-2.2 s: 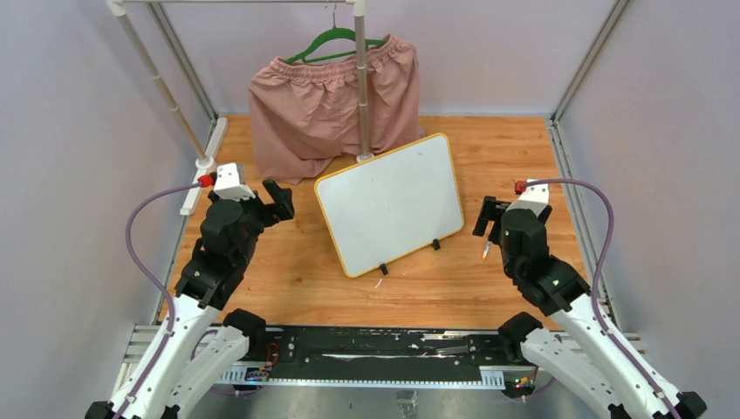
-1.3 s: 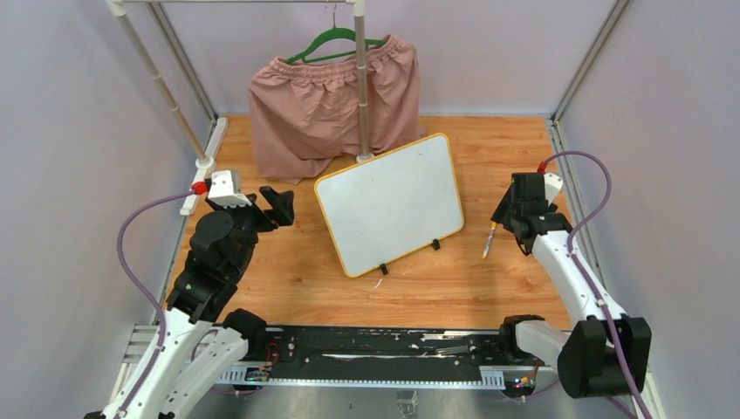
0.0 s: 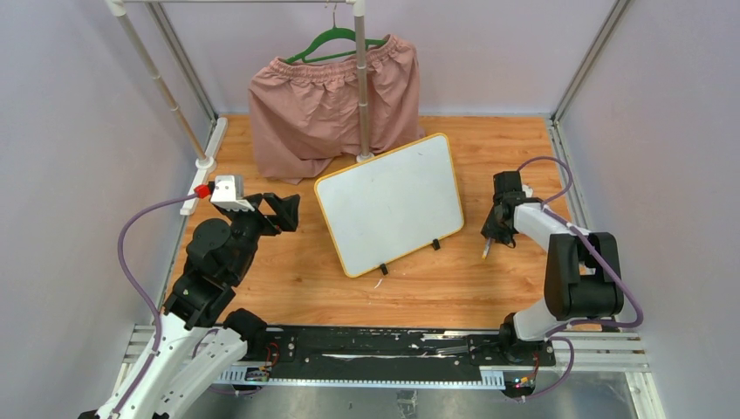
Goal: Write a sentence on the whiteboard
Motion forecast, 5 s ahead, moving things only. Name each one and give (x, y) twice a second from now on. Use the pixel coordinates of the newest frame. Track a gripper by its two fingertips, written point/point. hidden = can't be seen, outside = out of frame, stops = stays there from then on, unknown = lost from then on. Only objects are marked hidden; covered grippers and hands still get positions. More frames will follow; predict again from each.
white marker pen: (490, 240) (494, 237) (498, 234) (451, 229) (404, 235) (381, 233) (375, 230) (373, 230) (372, 231) (370, 233) (376, 240)
yellow marker cap: hidden hidden hidden (436, 204) (393, 211) (368, 209) (361, 205) (359, 206) (357, 206) (353, 206) (343, 201)
robot's left gripper: (262, 194)/(297, 193) (262, 194)/(297, 193) (251, 194)/(288, 190) (257, 186)/(292, 187) (339, 191)/(352, 208) (358, 202)/(365, 218) (367, 206)/(371, 215) (368, 207)/(369, 209) (364, 206)/(365, 209) stops
robot's right gripper: (488, 236)/(496, 240) (492, 236)/(492, 236) (503, 227)/(503, 227) (454, 219)/(454, 219) (399, 240)/(399, 240) (378, 228)/(378, 228) (373, 227)/(373, 227) (371, 229)/(371, 229) (364, 236)/(375, 216) (360, 227)/(361, 224) (365, 233)/(365, 233)

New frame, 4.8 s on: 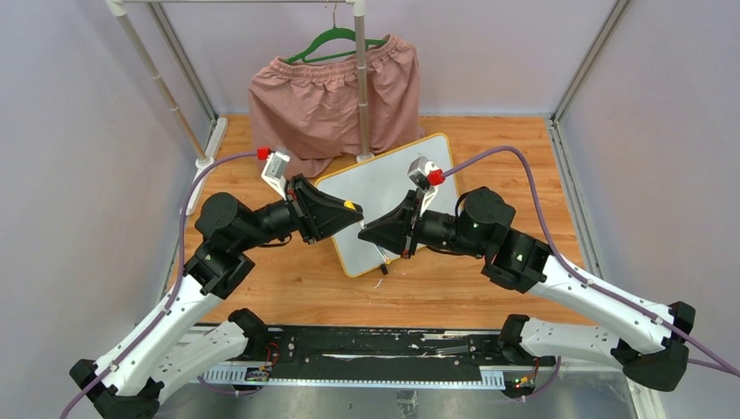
white marker pen: (370, 236) (388, 246) (435, 240) (448, 243) (454, 244) (454, 244) (454, 245) (454, 245) (445, 249) (422, 258) (391, 257)
yellow marker cap: (351, 208) (328, 188) (291, 218) hidden hidden hidden hidden hidden (314, 264) stops
robot's left gripper: (359, 207)/(360, 209) (344, 188)/(345, 191) (302, 219)/(305, 219) (297, 253)/(301, 252) (302, 255)/(306, 254) (307, 265)/(311, 264) (311, 265)/(315, 264) (309, 265)/(317, 263) (296, 262)/(311, 257) (302, 217)/(323, 221) (358, 224)/(362, 242)
robot's right gripper: (361, 229)/(362, 229) (378, 242)/(378, 241) (427, 232)/(428, 232) (441, 235)/(441, 235) (447, 237)/(448, 237) (449, 237)/(449, 237) (448, 237)/(449, 237) (447, 238)/(448, 237) (446, 238)/(446, 238) (418, 251)/(419, 251) (380, 254)/(380, 254)

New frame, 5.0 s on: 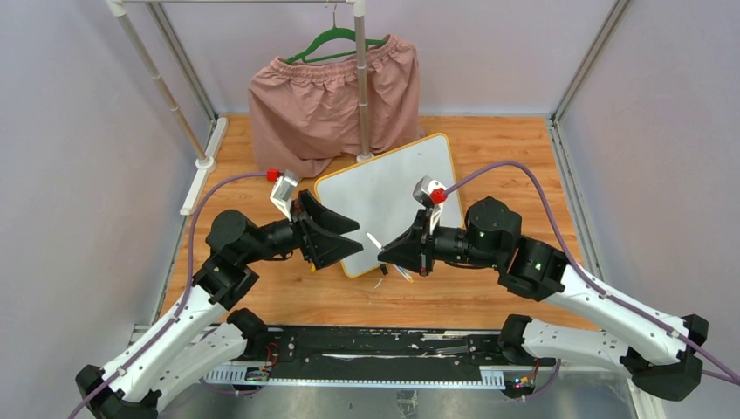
white marker pen: (390, 257) (375, 255) (372, 257) (372, 257) (360, 230) (345, 198) (341, 190) stops
robot's left gripper: (358, 225)/(362, 244) (360, 230)/(360, 247) (363, 234)/(362, 244) (364, 240)/(364, 241) (340, 216)/(340, 217) (315, 183)/(315, 184) (312, 180)/(312, 180) stops
robot's right gripper: (379, 253)/(379, 253) (364, 251)/(364, 251) (362, 255)/(362, 255) (362, 256)/(362, 256) (379, 255)/(384, 229) (366, 215)/(376, 196) (341, 193)/(351, 177) (336, 187)/(341, 177) (328, 185)/(332, 177) (328, 187)/(331, 183) (326, 185)/(327, 183)

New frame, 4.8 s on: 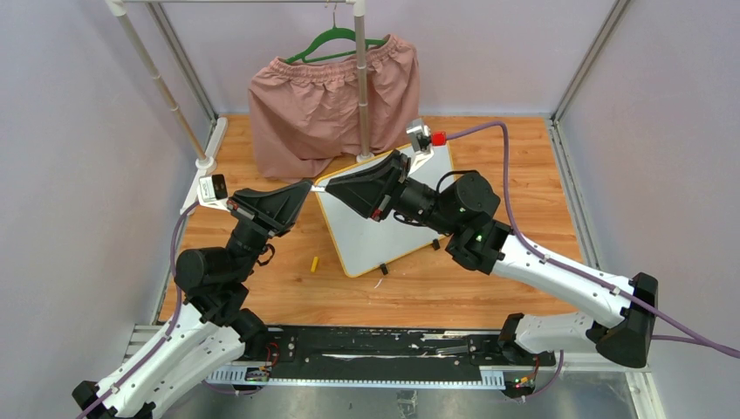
white marker pen: (340, 190) (340, 190) (342, 189) (342, 189) (342, 190) (343, 192) (343, 192) (345, 194) (353, 196) (408, 208) (450, 219)
robot's left gripper: (310, 180)/(310, 180) (310, 180)/(309, 180) (313, 179)/(313, 179) (313, 180)/(313, 180) (314, 181)/(313, 181) (315, 181)/(314, 182) (315, 182)/(315, 182) (318, 182)/(317, 182) (324, 183)/(314, 186) (293, 195)/(310, 204) (307, 215)/(335, 229)
robot's right gripper: (327, 185)/(328, 182) (325, 190)/(327, 186) (324, 194)/(327, 188) (329, 193)/(332, 188) (330, 194)/(333, 188) (331, 191)/(334, 186) (332, 191)/(333, 189) (332, 194)/(334, 190) (337, 194)/(338, 192) (421, 206)/(423, 204) (446, 214)/(449, 213)

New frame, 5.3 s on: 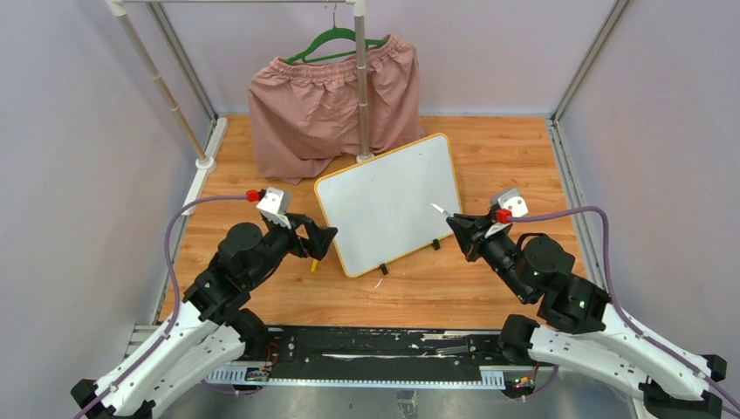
white marker pen: (457, 220) (443, 223) (442, 223) (442, 223) (442, 222) (442, 222) (442, 222) (440, 224) (435, 227) (418, 228) (413, 227)
robot's left gripper: (306, 216)/(336, 226) (300, 212)/(332, 221) (305, 218)/(332, 220) (321, 215)/(340, 215) (322, 217)/(336, 217) (327, 215)/(333, 215) (334, 206)/(336, 206) (329, 207)/(342, 209) (316, 210)/(333, 212) (300, 207)/(325, 206) (292, 195)/(320, 193)
robot's right gripper: (449, 215)/(451, 214) (432, 220)/(434, 219) (436, 219)/(438, 218) (438, 219)/(440, 218) (434, 219)/(436, 217) (437, 219)/(439, 217) (437, 219)/(439, 218) (436, 220)/(438, 219) (429, 223)/(431, 222) (412, 224)/(414, 222) (406, 224)/(407, 222)

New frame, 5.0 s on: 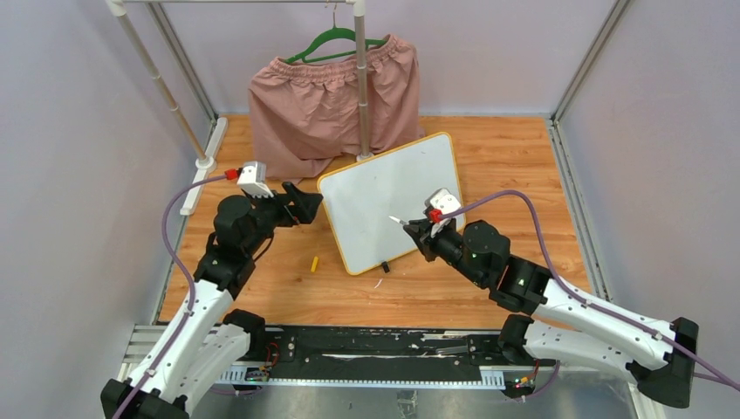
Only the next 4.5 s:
white marker pen: (413, 227) (398, 230) (381, 221) (368, 213) (364, 209) (364, 206) (361, 203) (359, 205) (356, 210) (358, 213)
robot's left gripper: (292, 195)/(320, 193) (312, 203)/(332, 204) (320, 211)/(332, 211) (326, 209)/(333, 209) stops
robot's right gripper: (406, 224)/(408, 222) (393, 228)/(394, 226) (373, 218)/(374, 216) (361, 209)/(362, 208) (358, 204)/(359, 202) (359, 203)/(360, 201) (355, 198)/(357, 196) (353, 199)/(355, 197) (348, 204)/(349, 203) (351, 209)/(353, 207)

